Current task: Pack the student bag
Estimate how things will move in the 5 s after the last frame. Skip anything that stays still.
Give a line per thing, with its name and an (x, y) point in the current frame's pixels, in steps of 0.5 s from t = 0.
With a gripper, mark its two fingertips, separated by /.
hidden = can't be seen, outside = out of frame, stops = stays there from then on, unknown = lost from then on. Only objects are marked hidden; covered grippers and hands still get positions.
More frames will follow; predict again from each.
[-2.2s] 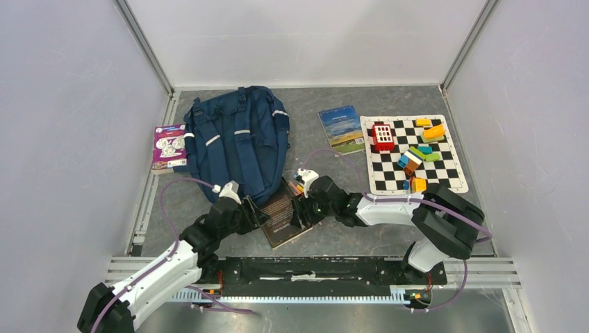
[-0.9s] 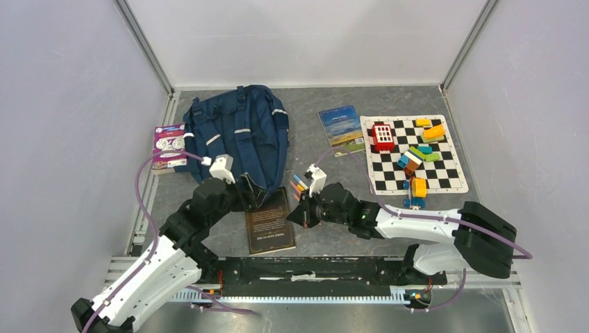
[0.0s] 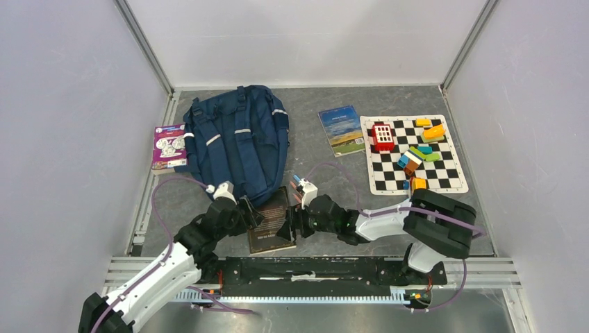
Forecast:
dark brown book: (271, 220) (270, 217) (284, 214) (300, 192) (291, 189) (283, 191) (281, 190) (284, 189) (310, 179) (337, 170) (346, 171)
robot's left gripper: (248, 224)/(263, 218) (249, 221)/(261, 216) (248, 223)/(265, 217) (257, 190)/(274, 191) (272, 190)/(287, 194) (278, 197)/(278, 198) (279, 197)/(279, 198) (274, 195)/(274, 196) (262, 176)/(277, 187) (258, 188)/(281, 199) (254, 182)/(274, 197)
robot's right gripper: (277, 233)/(292, 226) (275, 232)/(279, 230) (288, 230)/(288, 230) (311, 209)/(311, 209) (300, 207)/(300, 207) (295, 207)/(310, 190) (285, 219)/(290, 197) (290, 208)/(291, 202) (302, 190)/(302, 190) (350, 174)/(351, 174) (348, 186)/(349, 186)

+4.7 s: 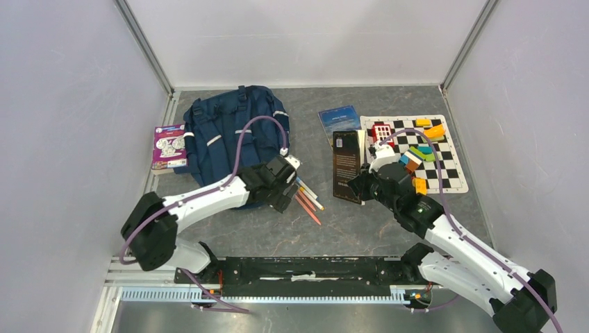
navy blue backpack: (237, 143) (237, 139) (245, 133) (260, 132) (262, 134) (264, 135) (267, 136) stops
dark brown book: (348, 166) (339, 175) (319, 186) (305, 191) (306, 182) (297, 174) (288, 167) (280, 159) (273, 149) stops
robot's left gripper: (260, 189)/(281, 203) (258, 181)/(262, 184) (254, 146)/(254, 146) (256, 149)/(256, 149) (259, 152)/(259, 152) (259, 155)/(259, 155) (263, 156)/(263, 156) (266, 157)/(266, 157) (268, 156)/(268, 156) (271, 158)/(271, 158) (272, 160)/(272, 160)
robot's right gripper: (350, 181)/(351, 181) (345, 189)/(346, 189) (319, 207)/(320, 207) (304, 210)/(305, 209) (308, 199)/(309, 199) (297, 211)/(298, 210) (285, 204)/(286, 204) (279, 165)/(279, 166) (280, 155)/(281, 155) (273, 147)/(279, 150) (280, 154)/(295, 159)

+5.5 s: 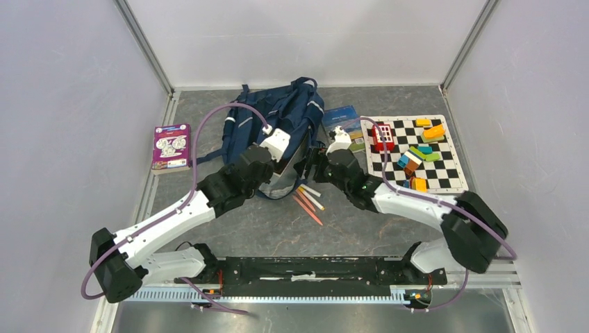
robot's right gripper: (296, 164)/(316, 165) (328, 160)/(350, 150) (333, 159)/(350, 145) (333, 149)/(346, 139) (345, 145)/(345, 145) (351, 166)/(351, 166) (346, 183)/(356, 178) (339, 153)/(357, 143) (334, 161)/(352, 154) (332, 171)/(350, 165) (351, 164)/(366, 165)

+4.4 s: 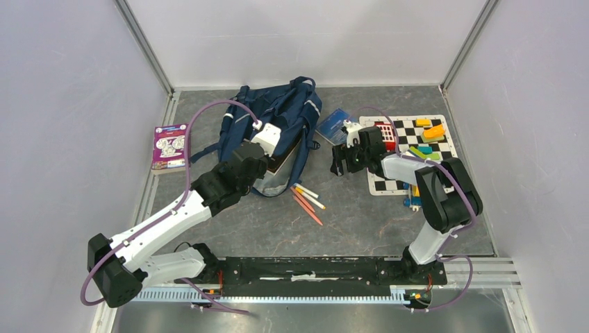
robot's right gripper: (332, 170)/(349, 164) (350, 166)/(365, 166) (355, 158)/(364, 161) (356, 158)/(365, 162) (357, 153)/(365, 158) (360, 158)/(362, 160) (360, 157)/(360, 157) (363, 171)/(363, 171) (361, 162)/(373, 162) (360, 161)/(373, 156) (352, 155)/(365, 146)

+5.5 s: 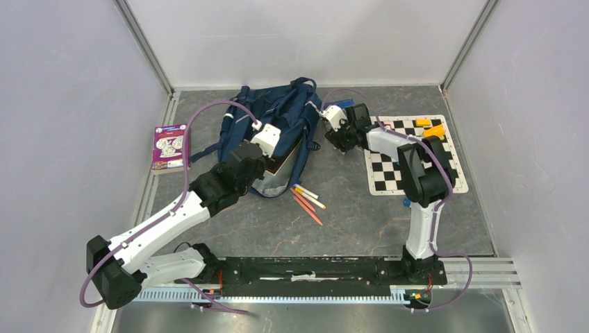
navy blue backpack: (270, 133) (270, 133) (270, 133) (270, 134) (272, 138) (272, 140) (270, 140) (262, 139) (254, 138) (250, 141) (248, 145)
blue landscape-cover book: (344, 124) (346, 120) (348, 120) (348, 119) (346, 119) (346, 119) (345, 118) (342, 118) (340, 119) (335, 128) (334, 153)
robot's left gripper: (260, 154)/(262, 154) (260, 154)/(262, 154) (261, 154)/(262, 154) (261, 154)/(263, 155) (268, 144)/(293, 157) (328, 136)/(350, 144) (344, 139)/(364, 144) (318, 130)/(338, 131) (319, 129)/(338, 129) (317, 138)/(336, 137) (314, 162)/(335, 162)
robot's right gripper: (338, 148)/(348, 136) (333, 138)/(335, 136) (336, 142)/(336, 142) (339, 153)/(350, 145) (353, 118)/(375, 113) (346, 119)/(365, 115) (342, 119)/(360, 115) (343, 111)/(361, 107) (339, 113)/(356, 110) (330, 122)/(347, 118) (334, 154)/(350, 150)

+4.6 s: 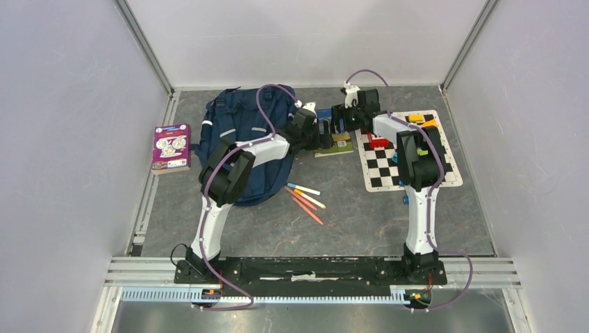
blue landscape-cover book: (333, 132) (335, 163) (336, 167) (335, 169) (333, 169) (332, 170) (331, 170) (332, 172) (327, 172) (324, 167) (322, 164)
bunch of colored markers: (306, 200) (306, 200) (306, 200) (306, 200) (306, 200) (306, 201) (306, 201) (306, 202) (300, 210) stops
robot's left gripper: (315, 145)/(334, 144) (314, 172)/(335, 172) (313, 183)/(336, 184) (316, 184)/(338, 181) (316, 187)/(331, 183) (317, 187)/(329, 183) (319, 184)/(325, 182) (321, 182)/(321, 182) (319, 170)/(319, 170) (312, 161)/(312, 161) (313, 160)/(313, 160)
robot's right gripper: (330, 130)/(346, 125) (335, 167)/(352, 162) (339, 182)/(357, 180) (341, 183)/(354, 181) (341, 181)/(354, 179) (341, 180)/(353, 179) (340, 180)/(353, 179) (340, 182)/(354, 181) (349, 184)/(370, 183) (339, 181)/(351, 183) (331, 176)/(338, 180)

